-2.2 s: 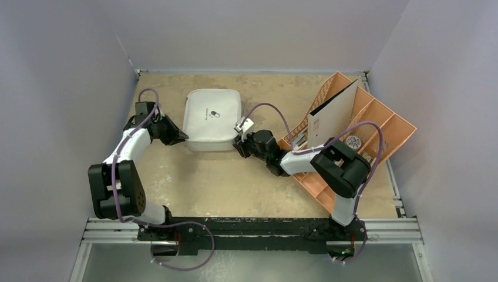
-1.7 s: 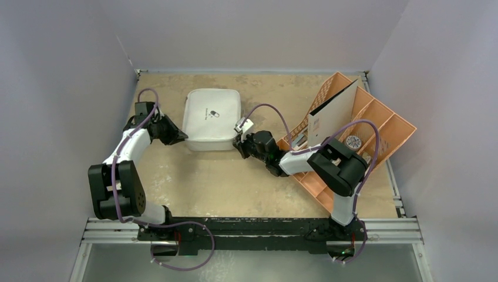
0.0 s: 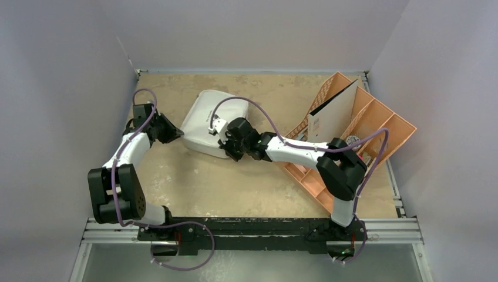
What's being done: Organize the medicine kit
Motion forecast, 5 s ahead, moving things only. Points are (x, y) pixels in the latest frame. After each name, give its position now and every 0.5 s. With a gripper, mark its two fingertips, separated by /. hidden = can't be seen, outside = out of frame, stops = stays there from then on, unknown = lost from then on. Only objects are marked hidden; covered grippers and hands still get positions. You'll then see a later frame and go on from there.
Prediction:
white zippered medicine case: (214, 124) (213, 122) (213, 121) (212, 119) (212, 118) (211, 116) (211, 115) (210, 113) (209, 112) stops
robot's left gripper: (182, 135)/(184, 133) (182, 137)/(183, 136) (197, 126)/(201, 125) (210, 115)/(213, 123) (219, 124)/(219, 132) (222, 125)/(223, 126) (221, 122)/(221, 123) (221, 120)/(222, 121) (219, 121)/(220, 122) stops
robot's right gripper: (226, 154)/(226, 154) (228, 144)/(228, 144) (239, 135)/(239, 135) (248, 128)/(248, 128) (246, 128)/(246, 128) (247, 125)/(247, 125) (244, 125)/(244, 125) (237, 127)/(237, 127) (245, 125)/(245, 125) (251, 120)/(251, 120) (246, 110)/(246, 110)

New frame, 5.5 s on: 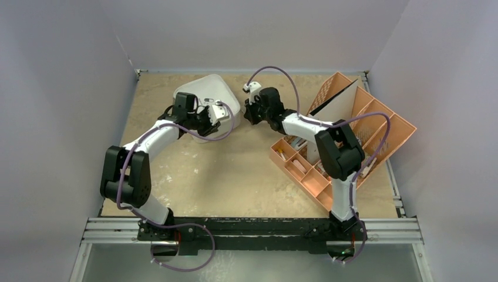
robot's left gripper: (216, 124)/(218, 130) (217, 126)/(220, 139) (217, 125)/(221, 137) (218, 120)/(222, 132) (216, 120)/(220, 132) (210, 118)/(214, 129) (203, 122)/(207, 133) (209, 126)/(209, 127) stops
robot's right gripper: (245, 115)/(245, 115) (241, 126)/(241, 126) (236, 129)/(238, 127) (230, 132)/(238, 123) (230, 125)/(233, 121) (230, 122)/(231, 122) (230, 123)/(230, 123) (231, 121)/(231, 121) (229, 121)/(229, 121) stops

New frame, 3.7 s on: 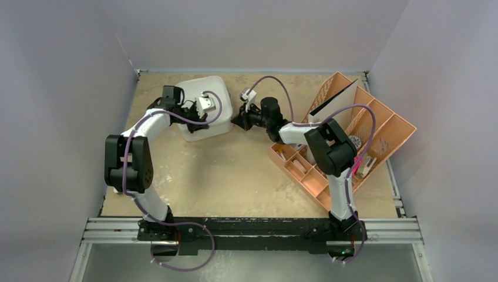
robot's right gripper: (230, 121)/(231, 121) (229, 121)/(229, 121) (228, 123)/(228, 123) (226, 126)/(227, 126) (226, 127)/(226, 127) (225, 128)/(226, 127) (221, 128)/(224, 126) (223, 130)/(227, 127) (228, 125)/(235, 121) (224, 125)/(230, 119) (228, 120)/(228, 120)

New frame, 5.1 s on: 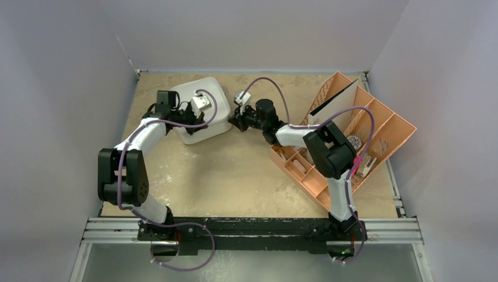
white zippered medicine case: (200, 111) (199, 112) (199, 113) (199, 113) (203, 112) (205, 116) (206, 119) (212, 115) (218, 112) stops
robot's left gripper: (208, 125)/(208, 126) (207, 128)/(208, 129) (207, 130)/(207, 131) (205, 129)/(206, 130) (205, 130)/(205, 131) (208, 121)/(208, 122) (202, 116)/(203, 117) (208, 116)/(211, 125) (223, 126)/(223, 135) (227, 129)/(227, 130) (228, 126)/(228, 127)
robot's right gripper: (228, 120)/(228, 120) (226, 125)/(226, 125) (225, 131)/(225, 131) (223, 131)/(223, 131) (224, 136)/(224, 136) (209, 142)/(209, 142) (214, 148)/(214, 148) (242, 132)/(242, 132) (240, 132)/(240, 132) stops

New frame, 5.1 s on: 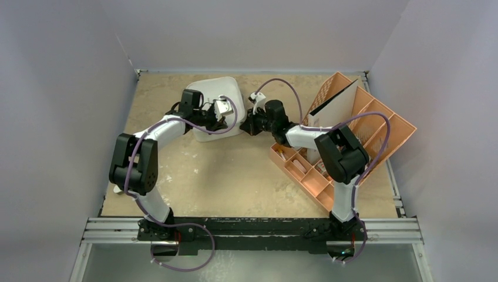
robot's left gripper: (227, 125)/(228, 126) (226, 126)/(227, 127) (226, 126)/(226, 127) (225, 126)/(226, 127) (220, 123)/(223, 128) (172, 116)/(186, 113) (184, 121)/(188, 119) (185, 120)/(186, 119) (180, 119)/(181, 118) (183, 121)/(184, 120) (185, 123)/(186, 122)
robot's right gripper: (238, 128)/(238, 128) (237, 131)/(237, 131) (236, 131)/(236, 131) (236, 131)/(236, 131) (231, 137)/(231, 137) (229, 140)/(229, 140) (230, 140)/(230, 140) (227, 134)/(227, 134) (222, 135)/(222, 135) (217, 129)/(221, 127) (226, 128)/(234, 122)

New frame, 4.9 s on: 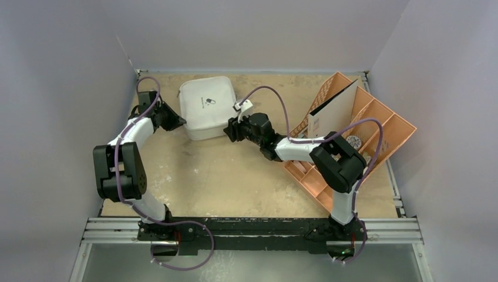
white zippered medicine case: (209, 108) (209, 108) (207, 107) (205, 106) (204, 106) (204, 107) (204, 109) (202, 109) stops
robot's left gripper: (184, 123)/(185, 121) (185, 124)/(186, 123) (185, 124)/(186, 123) (185, 124)/(186, 123) (185, 124)/(186, 123) (184, 125)/(185, 124) (184, 127)/(185, 126) (184, 128)/(185, 127) (183, 128)/(184, 127) (177, 125)/(178, 124) (173, 123)/(174, 122)
robot's right gripper: (225, 129)/(232, 124) (230, 126)/(239, 119) (231, 122)/(235, 119) (231, 118)/(231, 118) (222, 121)/(222, 120) (228, 123)/(231, 121) (230, 124)/(235, 120) (229, 121)/(233, 117) (228, 119)/(228, 119) (221, 125)/(221, 125) (217, 132)/(217, 132)

